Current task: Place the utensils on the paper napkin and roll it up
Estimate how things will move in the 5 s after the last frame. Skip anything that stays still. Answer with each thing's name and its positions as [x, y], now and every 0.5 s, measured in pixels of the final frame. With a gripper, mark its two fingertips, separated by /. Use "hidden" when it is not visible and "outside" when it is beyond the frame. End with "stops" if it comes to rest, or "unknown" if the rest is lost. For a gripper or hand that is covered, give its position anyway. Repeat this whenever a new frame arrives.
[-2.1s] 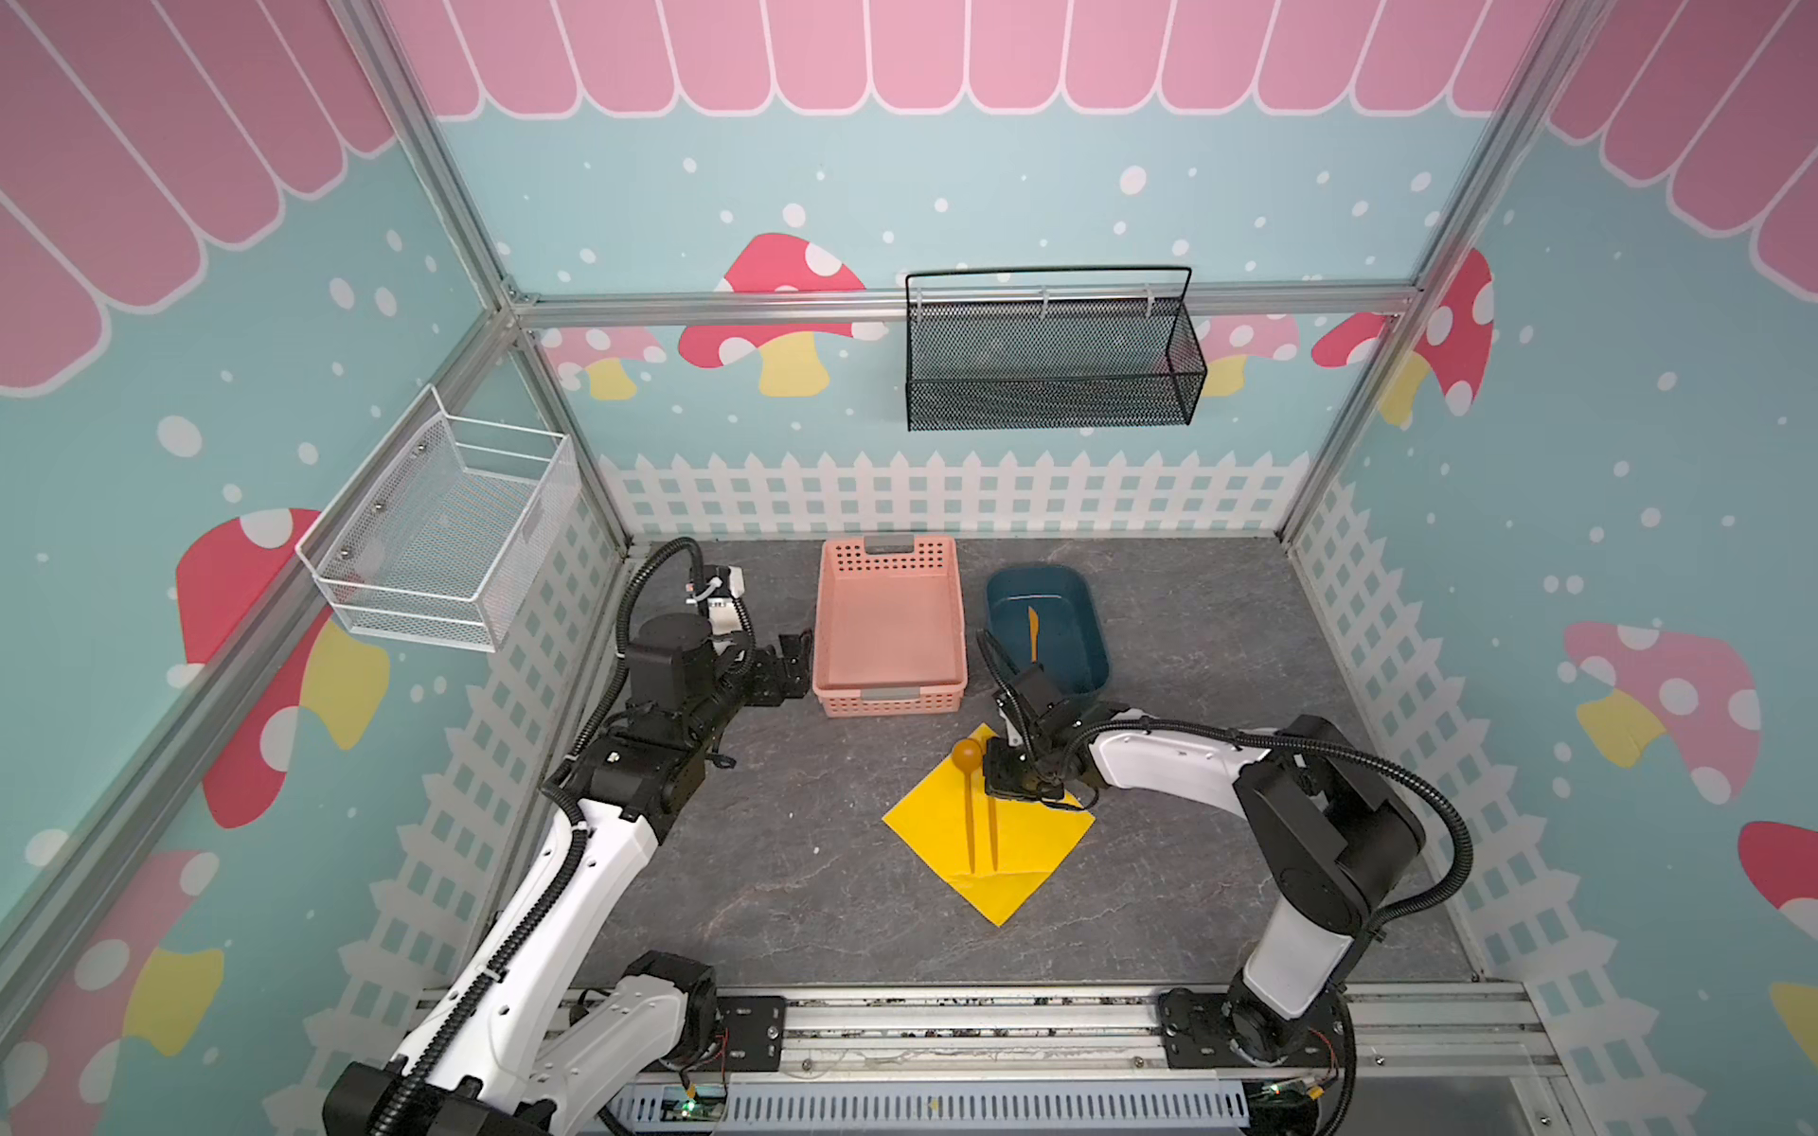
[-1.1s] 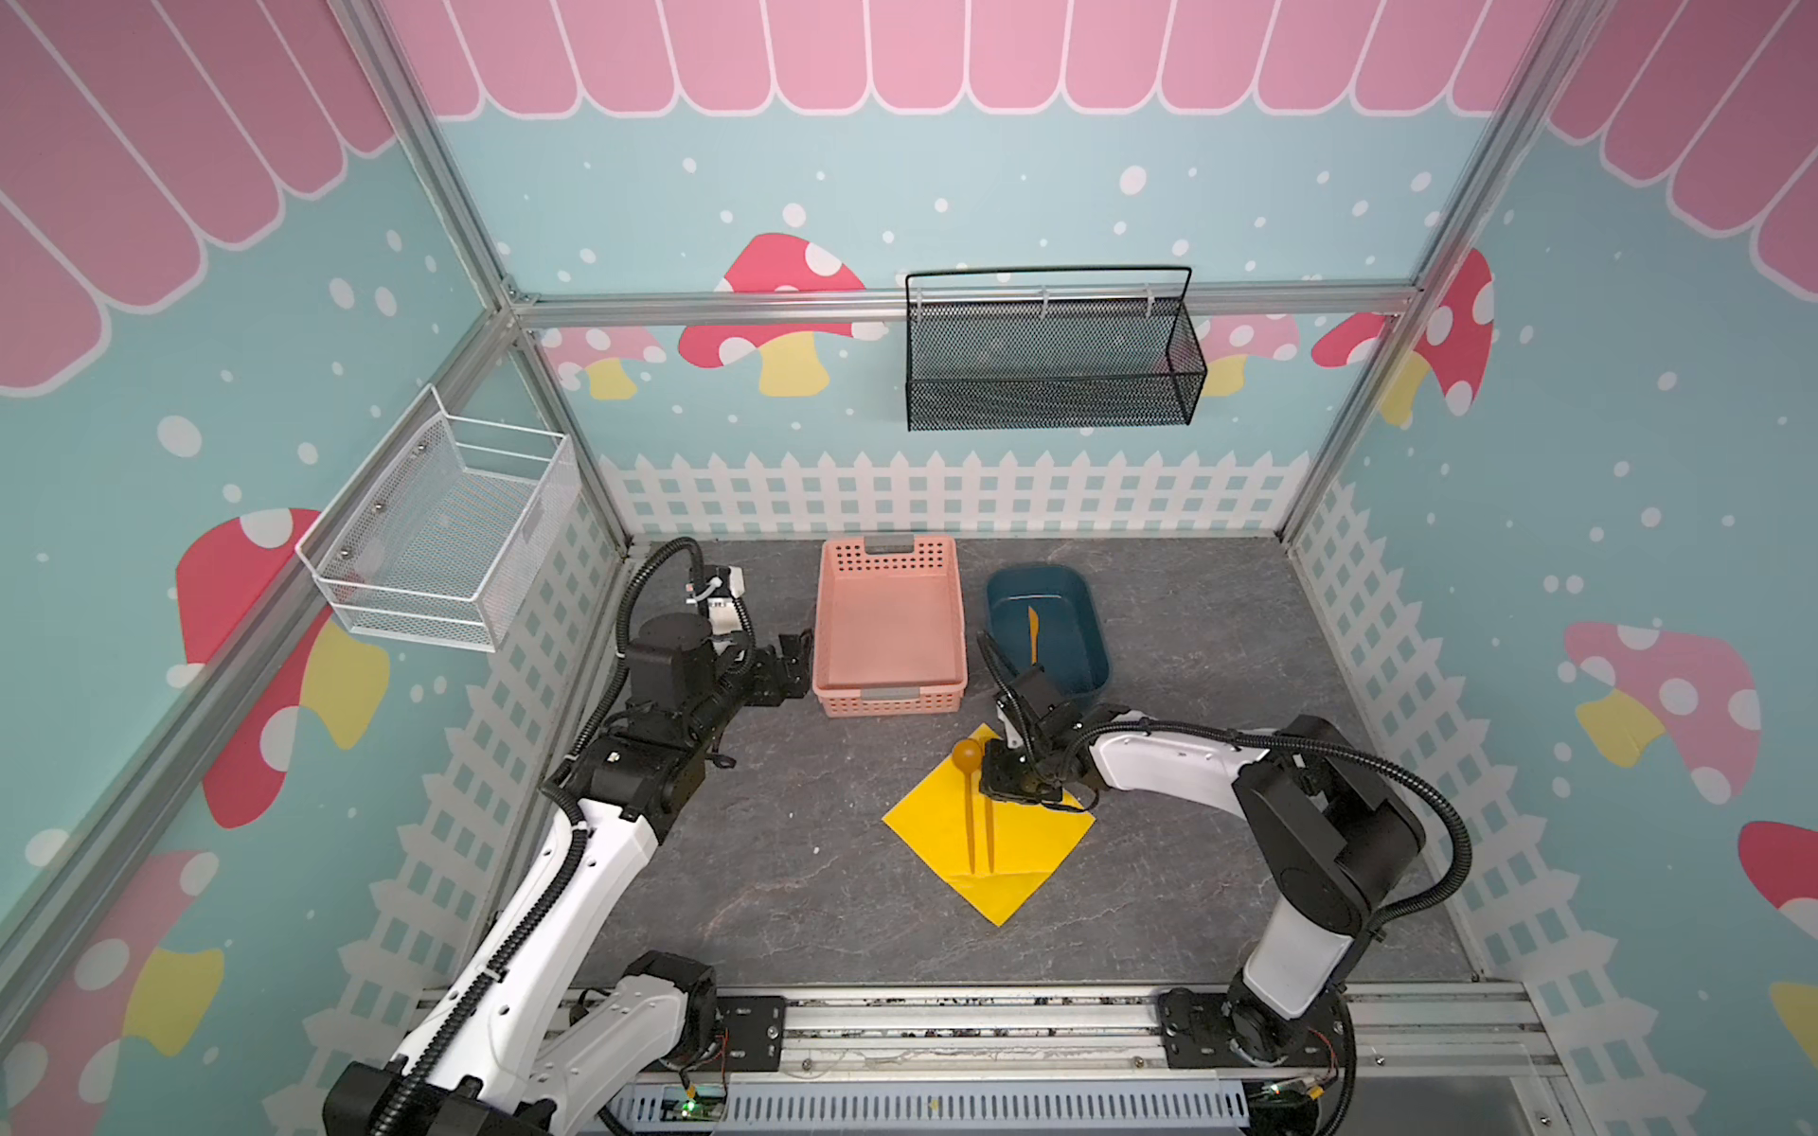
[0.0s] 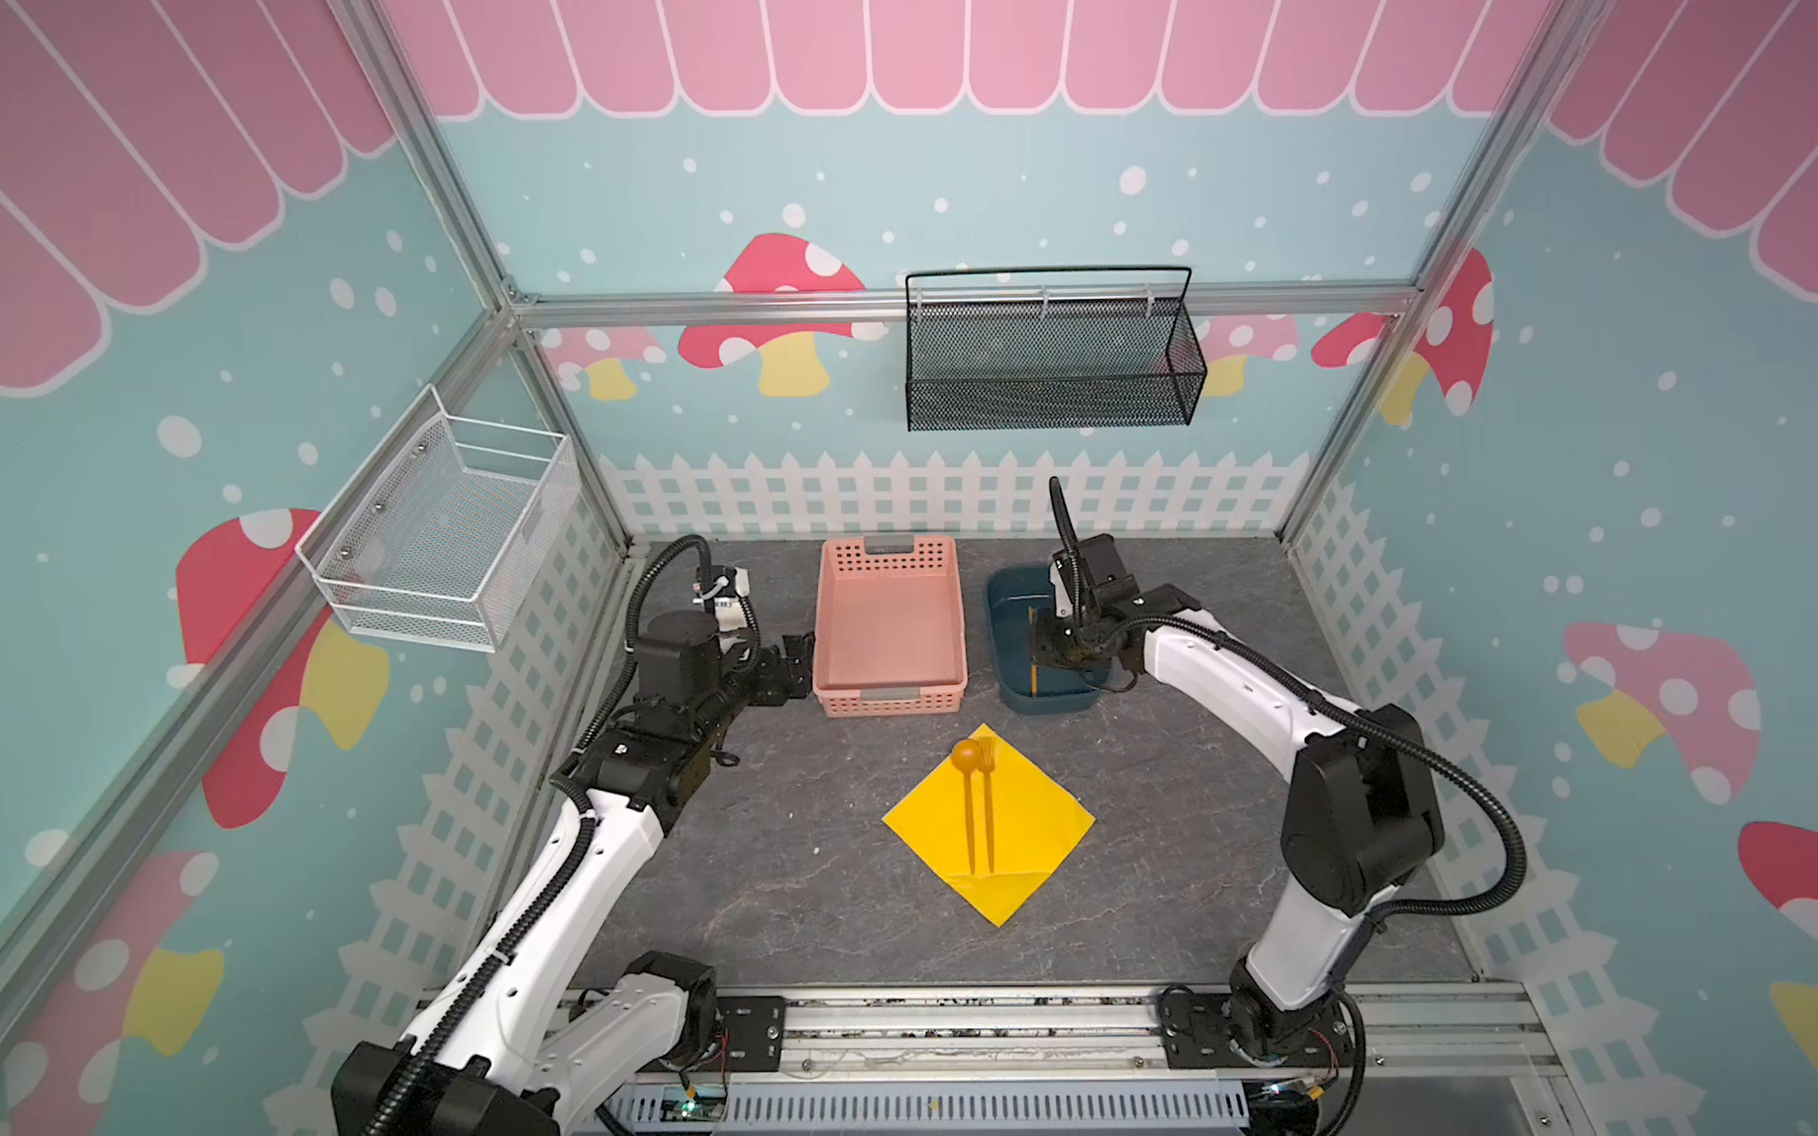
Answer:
orange plastic knife: [1034, 648] [1034, 648] [1034, 648] [1034, 647] [1035, 641] [1056, 588] [1046, 588] [1048, 611] [1054, 634] stops
robot's left gripper: [739, 634]/[809, 635] [739, 636]/[810, 636] [742, 638]/[812, 638] [742, 638]/[812, 638] [735, 635]/[806, 636] [783, 619]/[848, 630] [911, 614]/[947, 646] [980, 632]/[998, 671] [1027, 652]/[1036, 697] [1049, 670]/[1053, 696] [1052, 678]/[1054, 689]
robot's right gripper: [1028, 646]/[1048, 649] [1026, 633]/[1044, 634] [1024, 655]/[1039, 656] [1026, 653]/[1036, 653] [1033, 647]/[1037, 647] [1056, 580]/[1058, 580] [1044, 589]/[1045, 588] [1047, 617]/[1047, 614] [1055, 641]/[1054, 638] stops

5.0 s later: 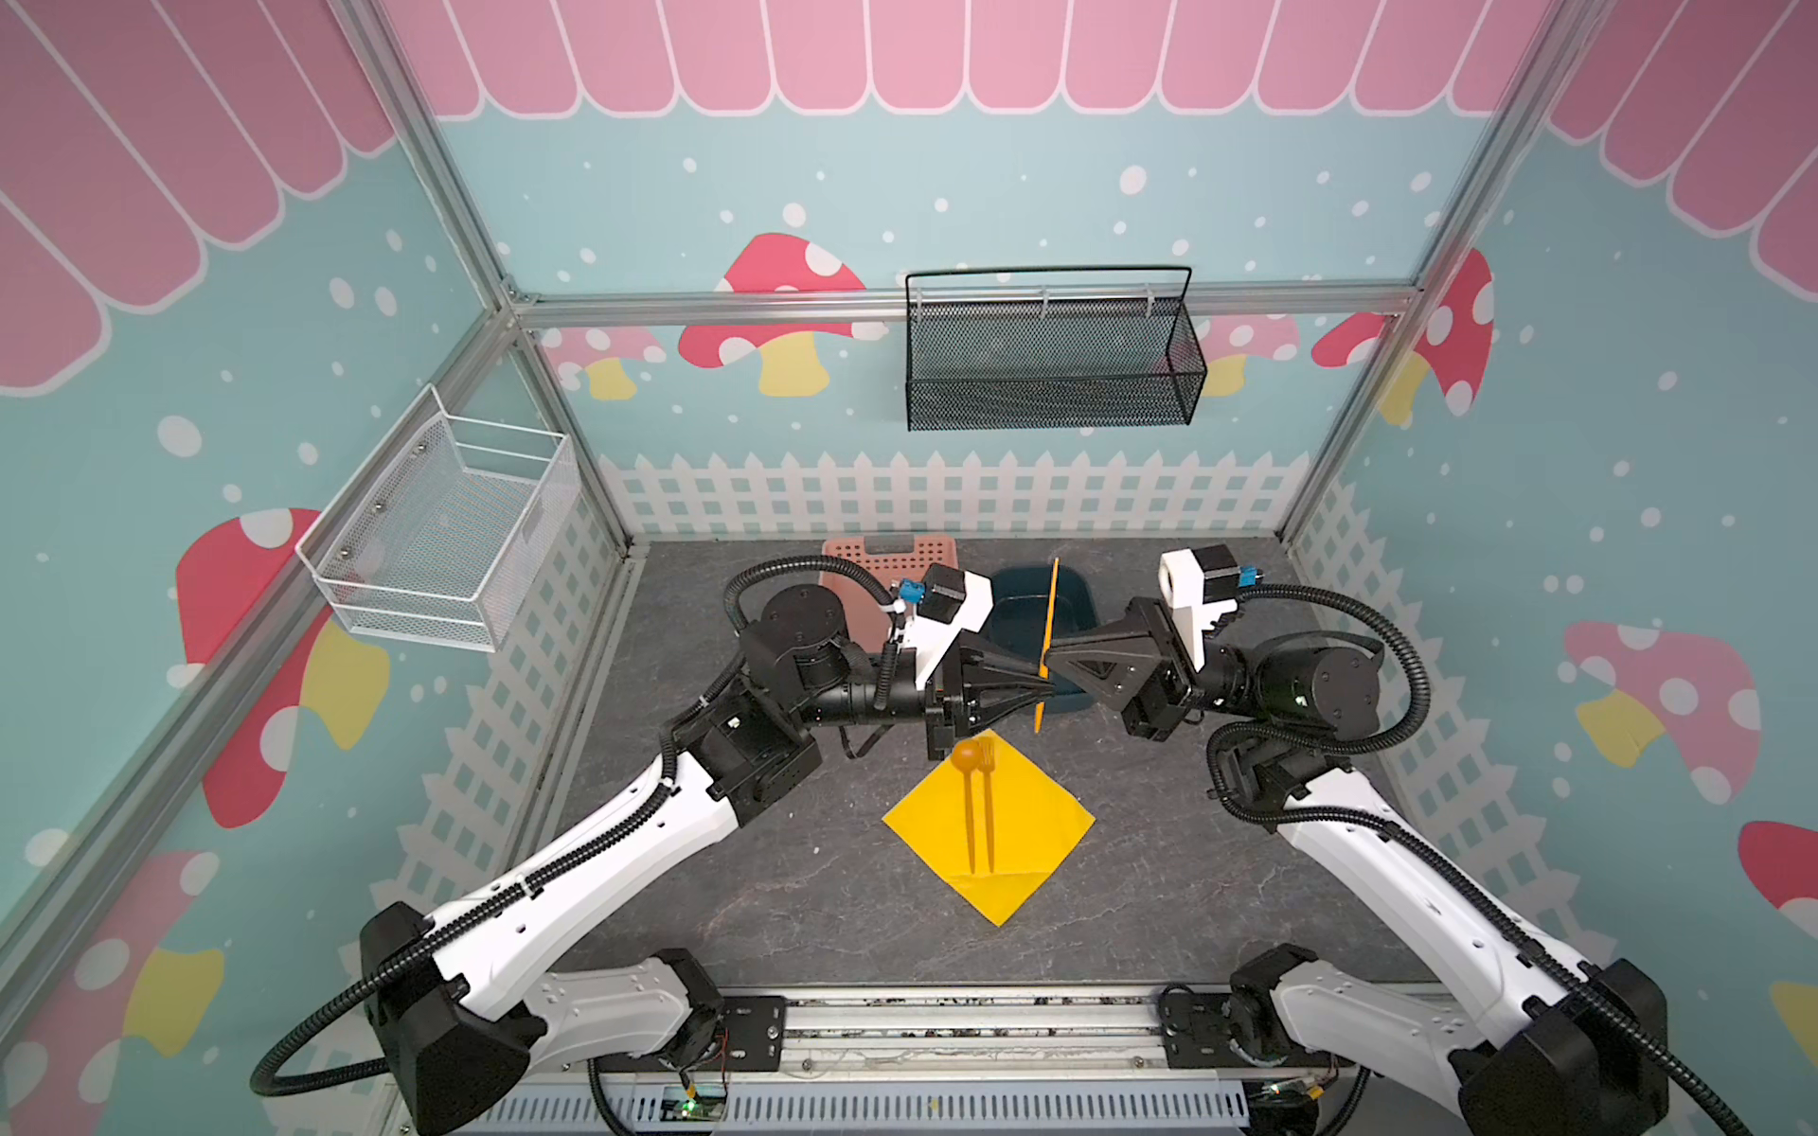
orange plastic knife: [1045, 642] [1043, 639] [1019, 641] [994, 682] hidden [1017, 801] stops
robot's left gripper: [1052, 678]/[1054, 691] [1051, 679]/[1052, 684] [1024, 669]/[1026, 672] [994, 724]/[996, 725] [998, 785]/[1001, 785] [1016, 811]/[1019, 811] stops
robot's right gripper: [1048, 651]/[1047, 648] [1047, 650]/[1045, 644] [1043, 640]/[1044, 628] [1071, 619]/[1074, 617] [1106, 635]/[1109, 634] [1129, 639]/[1132, 638] stops

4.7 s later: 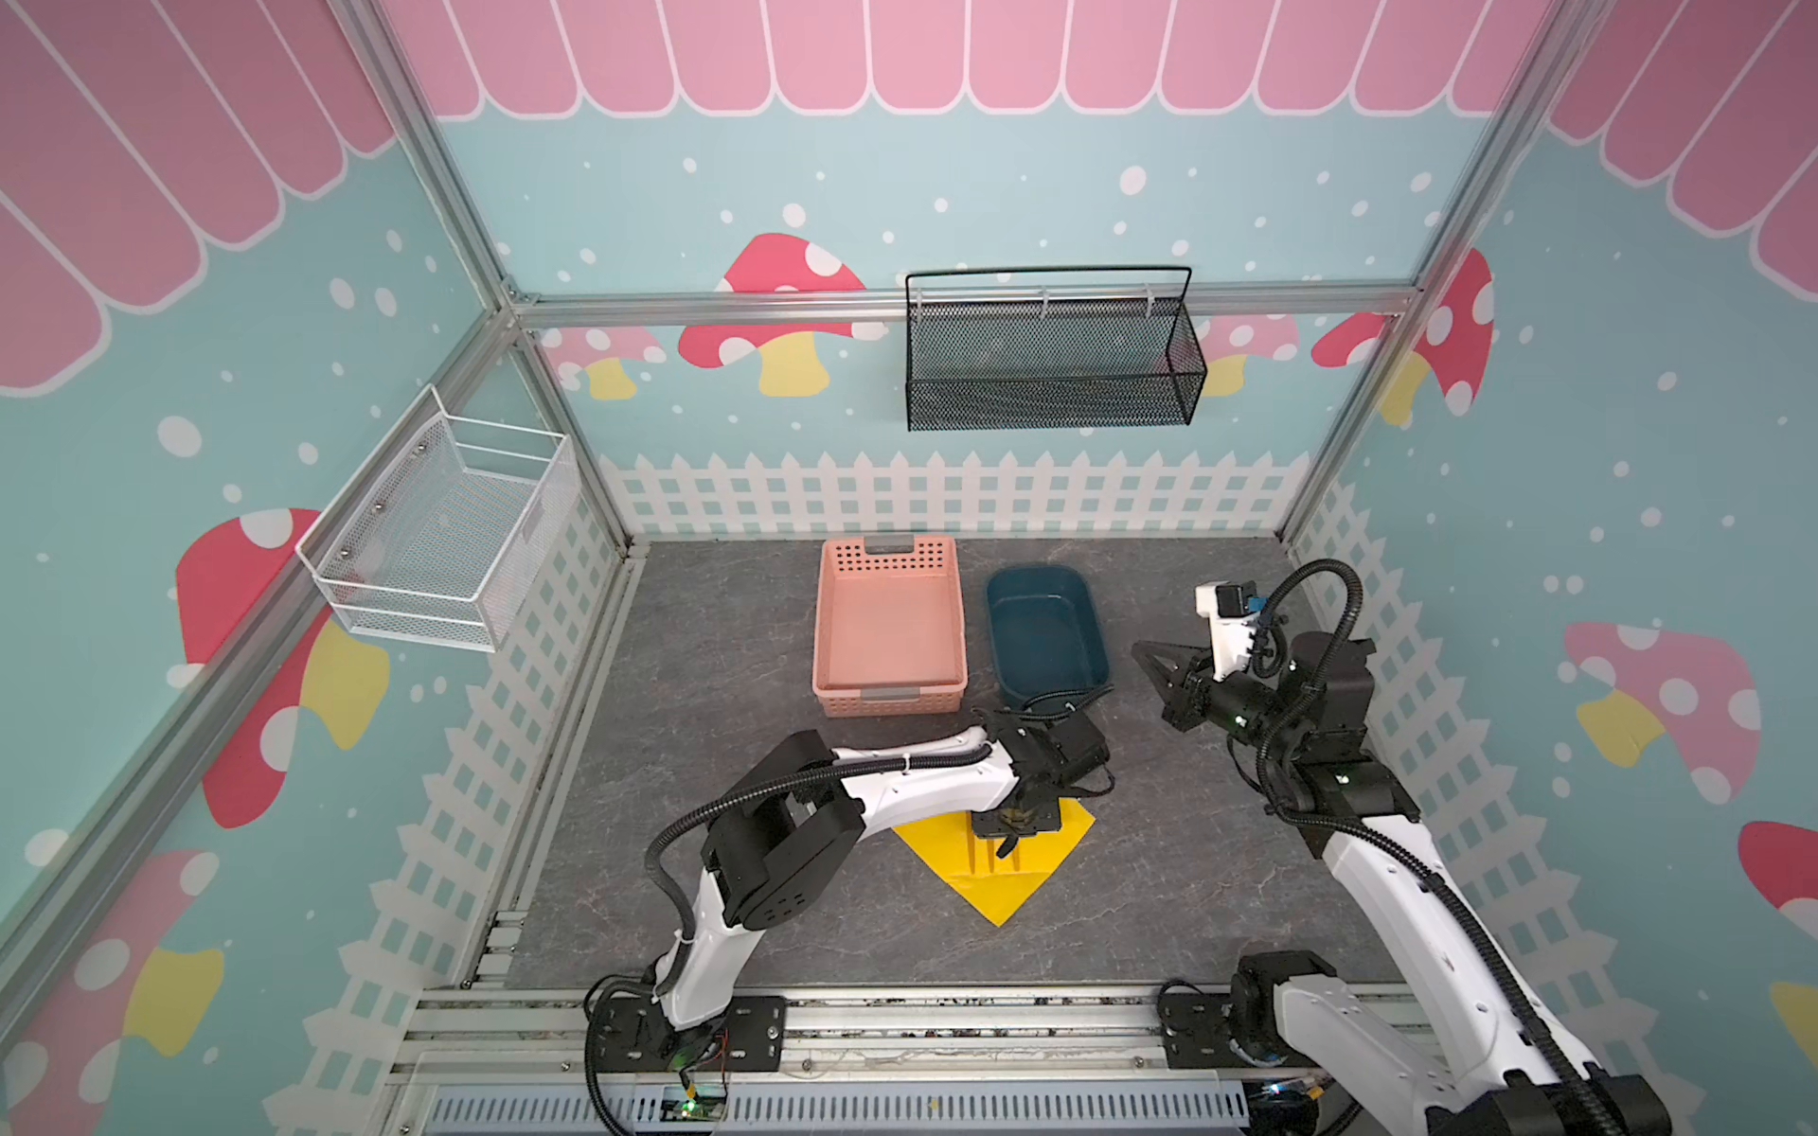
robot's left gripper: [1012, 819]/[1015, 819] [1008, 820]/[1013, 819] [1005, 822]/[1013, 822] [1001, 820]/[1013, 819] [980, 753]/[993, 752] [872, 710]/[885, 708] [791, 689]/[802, 686] [786, 695]/[797, 691] stops
robot's right gripper: [1134, 647]/[1137, 646] [1134, 647]/[1137, 646] [1134, 648]/[1136, 646] [1133, 648]/[1136, 647] [1127, 663]/[1129, 661] [1049, 724]/[1052, 723] [1004, 762]/[1012, 761] [1002, 787]/[1016, 786] stops

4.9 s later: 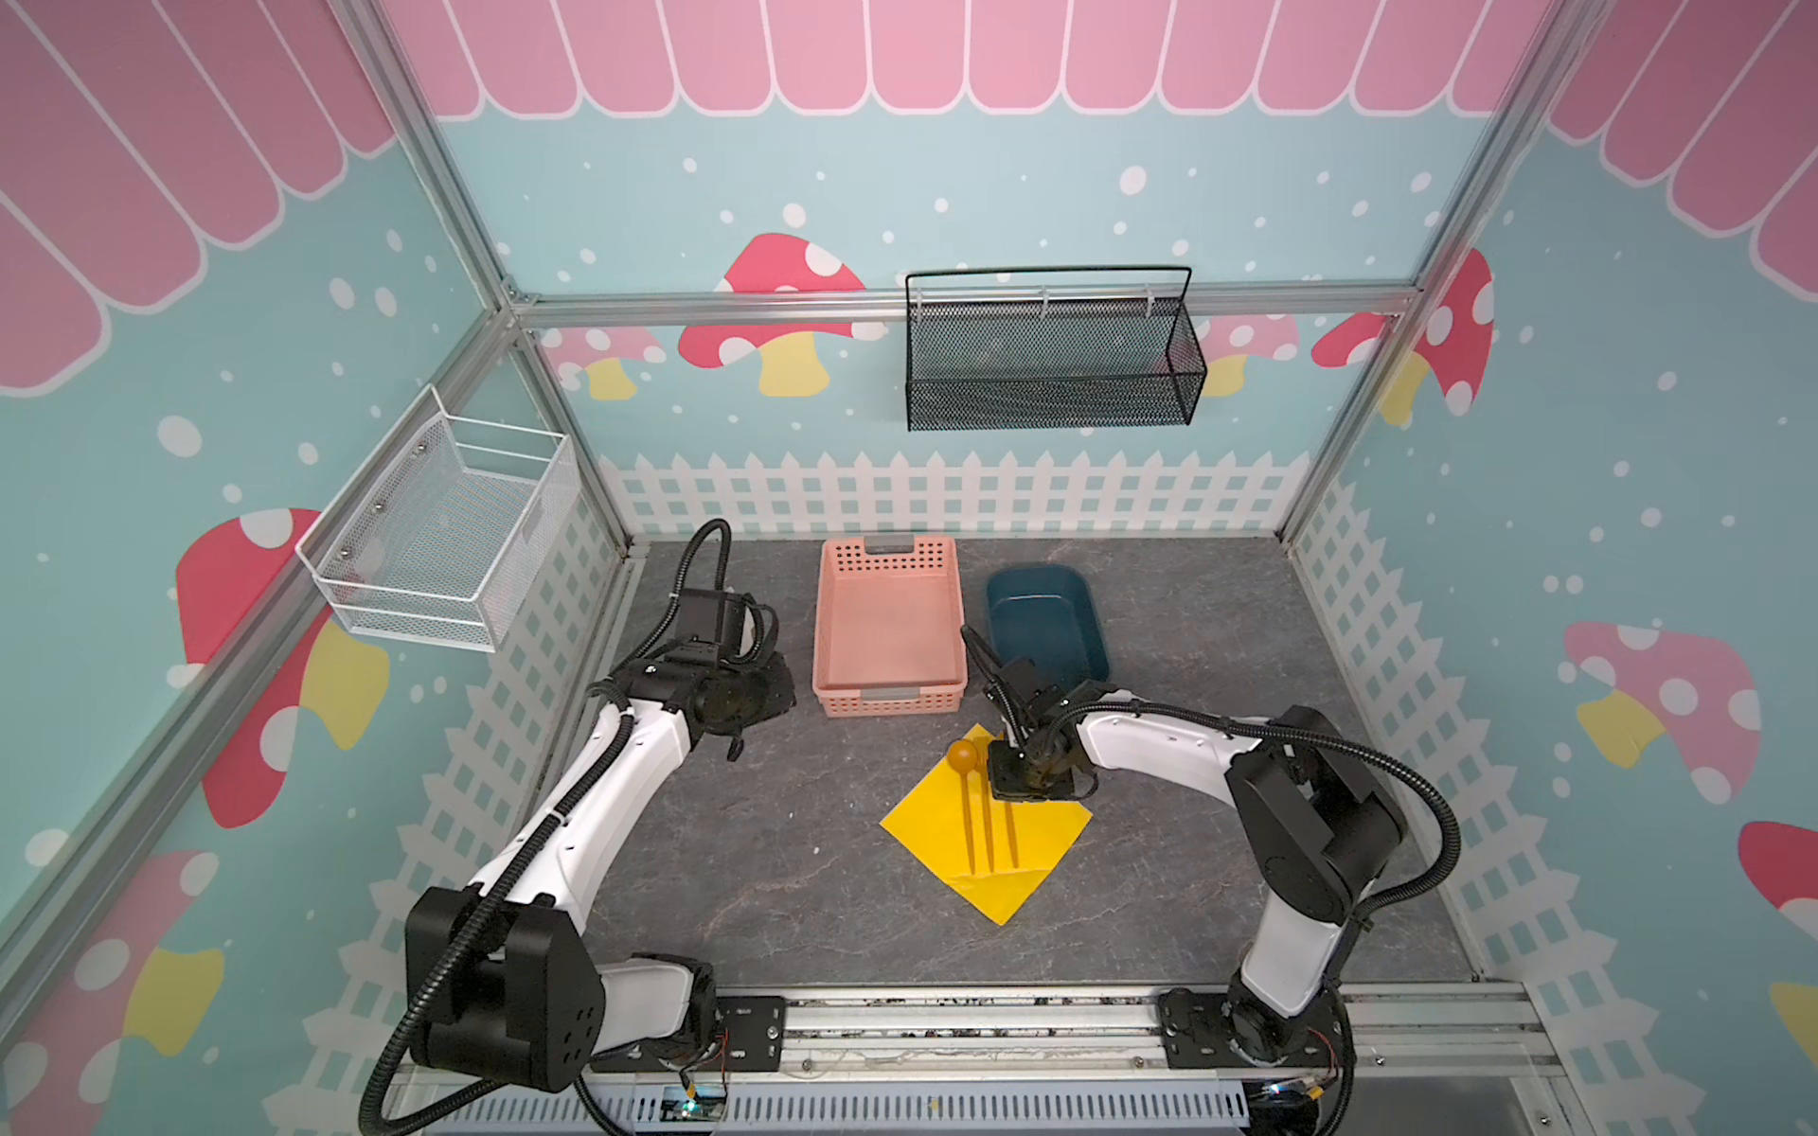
robot's left gripper: [776, 694]/[788, 690] [775, 694]/[788, 690] [774, 694]/[786, 689] [774, 694]/[786, 689] [773, 694]/[785, 689] [791, 695]/[797, 693] [900, 746]/[901, 746] [948, 782]/[949, 782] [942, 800]/[943, 800] stops
robot's right gripper: [1003, 792]/[1009, 792] [1000, 791]/[1006, 791] [1001, 794]/[1007, 794] [999, 796]/[1005, 797] [993, 793]/[1008, 795] [995, 776]/[1010, 777] [1000, 811]/[1010, 810] [1010, 915]/[1018, 913] [1004, 941]/[1014, 939] [1000, 927]/[1008, 926] [993, 889]/[1002, 887]

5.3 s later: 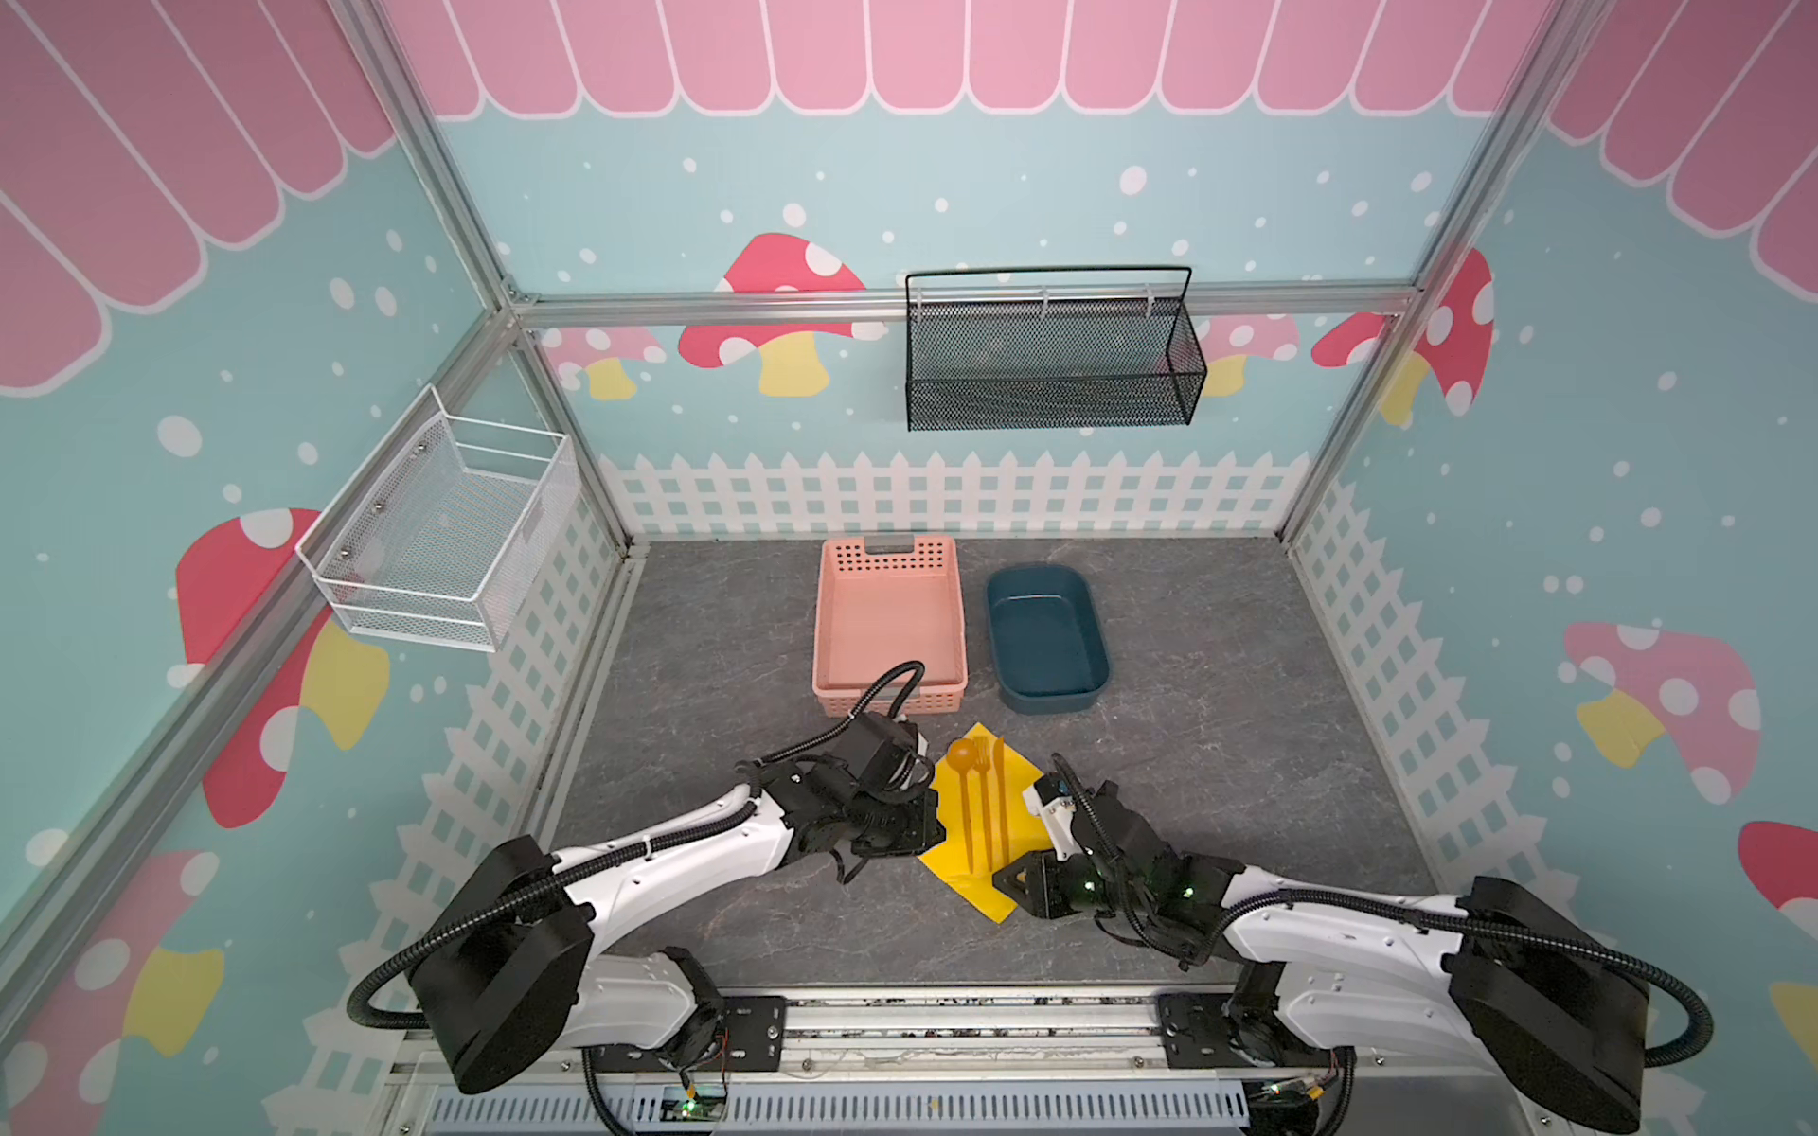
robot's left gripper: [942, 836]/[943, 836] [936, 856]/[937, 856] [941, 855]/[942, 855] [942, 849]/[943, 849] [945, 839]/[947, 839] [950, 847]/[951, 847] [959, 867]/[960, 867] stops
robot's right gripper: [994, 880]/[1004, 878] [999, 913]/[1004, 912] [1008, 941]/[1010, 941] [1000, 920]/[1001, 920] [997, 879]/[998, 879] [991, 843]/[992, 843] [992, 842]/[993, 842] [984, 834]/[985, 834] [981, 839]/[983, 839] [983, 837]/[984, 837] [997, 826]/[998, 826]

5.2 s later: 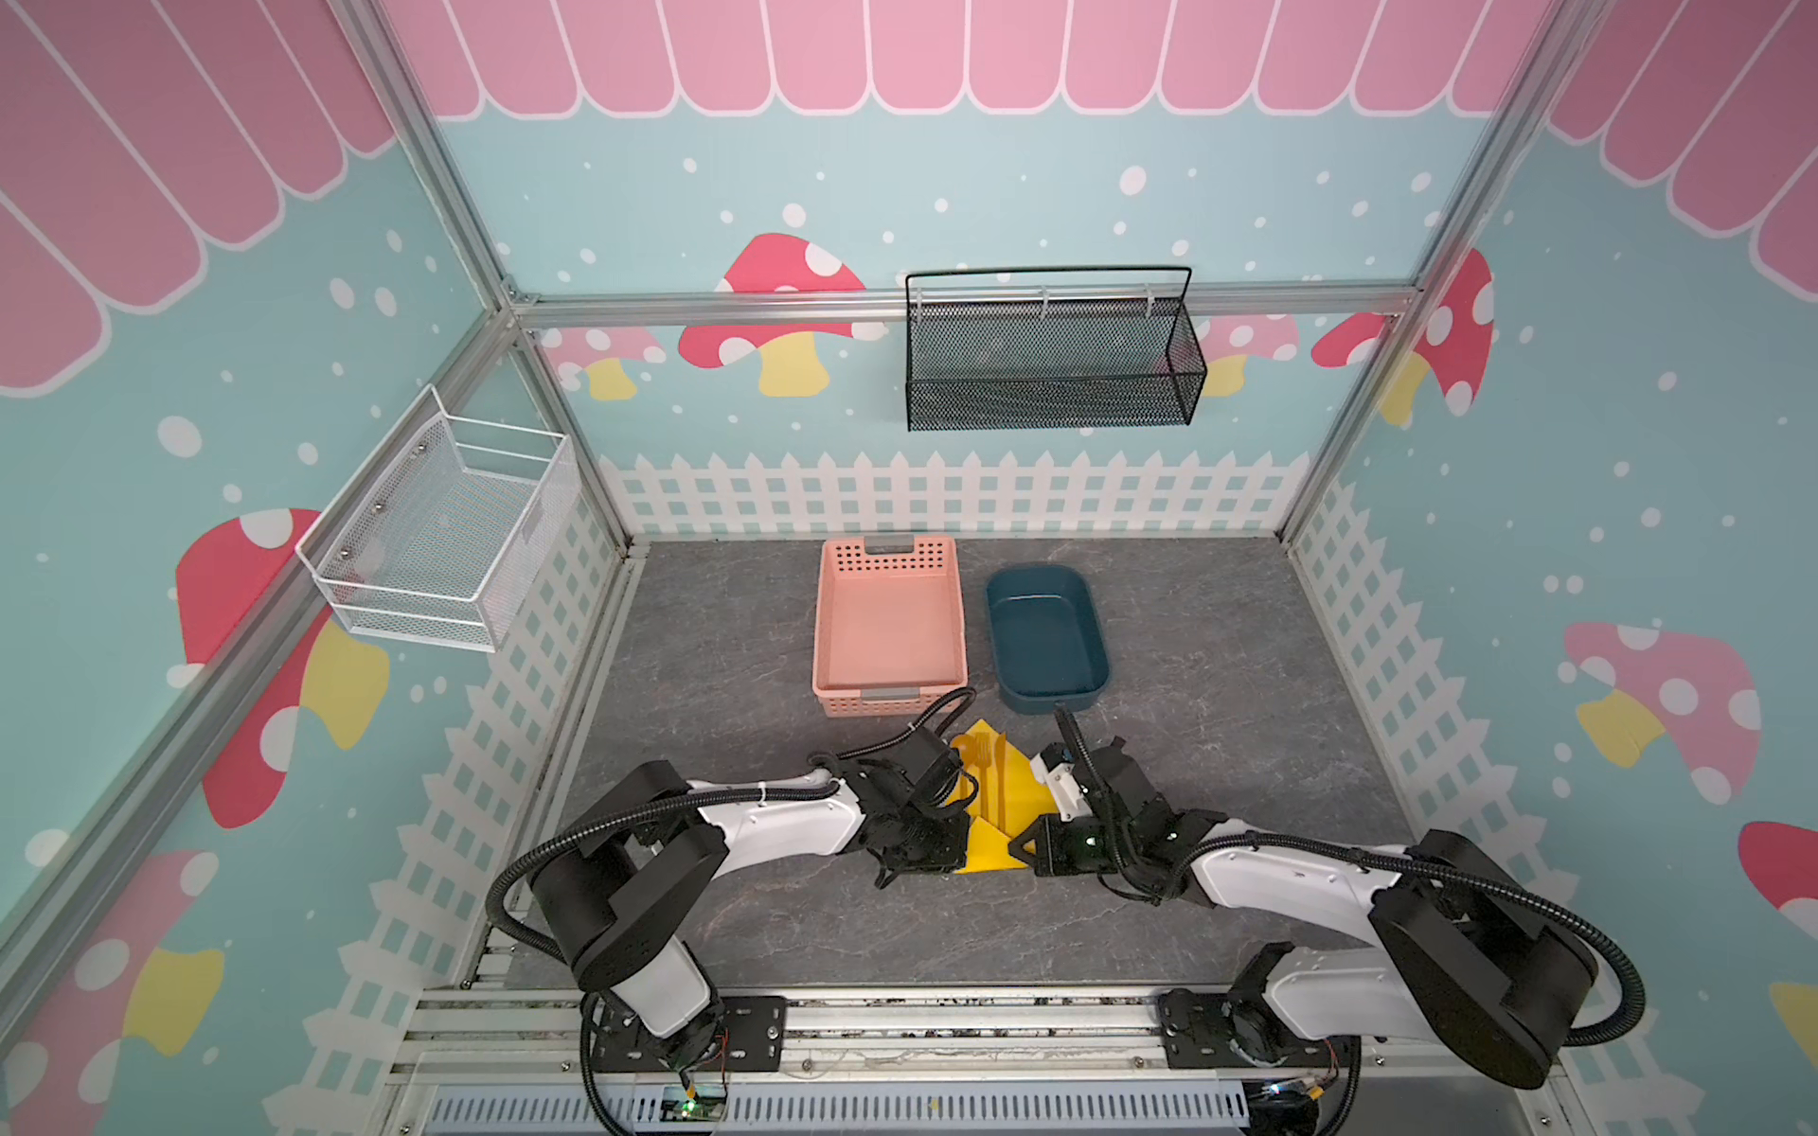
robot's right gripper: [1010, 849]/[1011, 849] [1016, 862]/[1018, 862] [1023, 859]/[1024, 859] [1039, 857]/[1040, 857] [1051, 862]/[1052, 862] [1055, 861]/[1057, 861] [1044, 863]/[1045, 863] stops

